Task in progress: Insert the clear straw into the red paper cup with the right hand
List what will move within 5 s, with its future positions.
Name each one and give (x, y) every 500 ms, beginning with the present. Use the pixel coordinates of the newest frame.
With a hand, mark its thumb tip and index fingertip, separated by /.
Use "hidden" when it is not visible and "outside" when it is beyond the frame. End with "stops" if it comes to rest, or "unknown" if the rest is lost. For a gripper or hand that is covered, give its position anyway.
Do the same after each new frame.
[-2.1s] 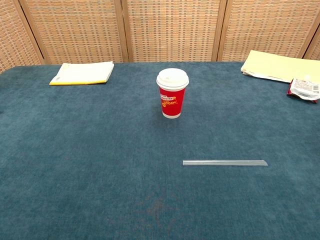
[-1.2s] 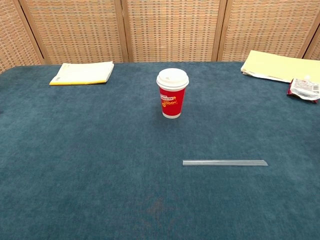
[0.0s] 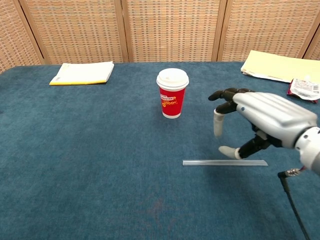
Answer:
clear plastic straw: (225, 163) (225, 163) (225, 163) (225, 162) (225, 162) (223, 160) (223, 154) (219, 113) (210, 36) (204, 2) (192, 5)
five-fingered robot hand: (220, 149)/(218, 136) (209, 154)/(207, 144) (204, 160)/(202, 150) (206, 164)/(204, 155) (208, 166)/(206, 159) (206, 165)/(205, 160) (205, 157)/(203, 151) (206, 107)/(205, 103) (205, 34)/(204, 29) outside outside

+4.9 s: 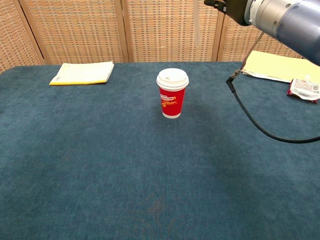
clear plastic straw: (196, 4) (178, 8) (169, 15) (167, 21) (167, 23) (168, 27) (169, 33) (166, 35) (166, 39) (165, 36) (165, 35)
five-fingered robot hand: outside (170, 0)/(171, 0) (167, 1)/(169, 0) (165, 4)/(167, 1) (165, 6)/(167, 2) (167, 10)/(169, 6) (166, 17)/(169, 13) (165, 20)/(167, 16) (166, 23)/(168, 20) (165, 21)/(167, 17) (164, 19)/(167, 14)

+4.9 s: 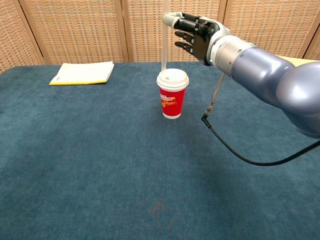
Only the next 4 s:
clear plastic straw: (165, 35) (167, 33) (170, 32) (173, 33) (174, 35) (174, 43) (169, 83) stops
five-fingered robot hand: (164, 19)/(166, 15) (166, 17)/(168, 12) (169, 17)/(172, 12) (172, 17)/(175, 13) (173, 20)/(175, 16) (175, 28)/(177, 24) (166, 41)/(170, 34) (186, 45)/(190, 26) (198, 48)/(202, 21)

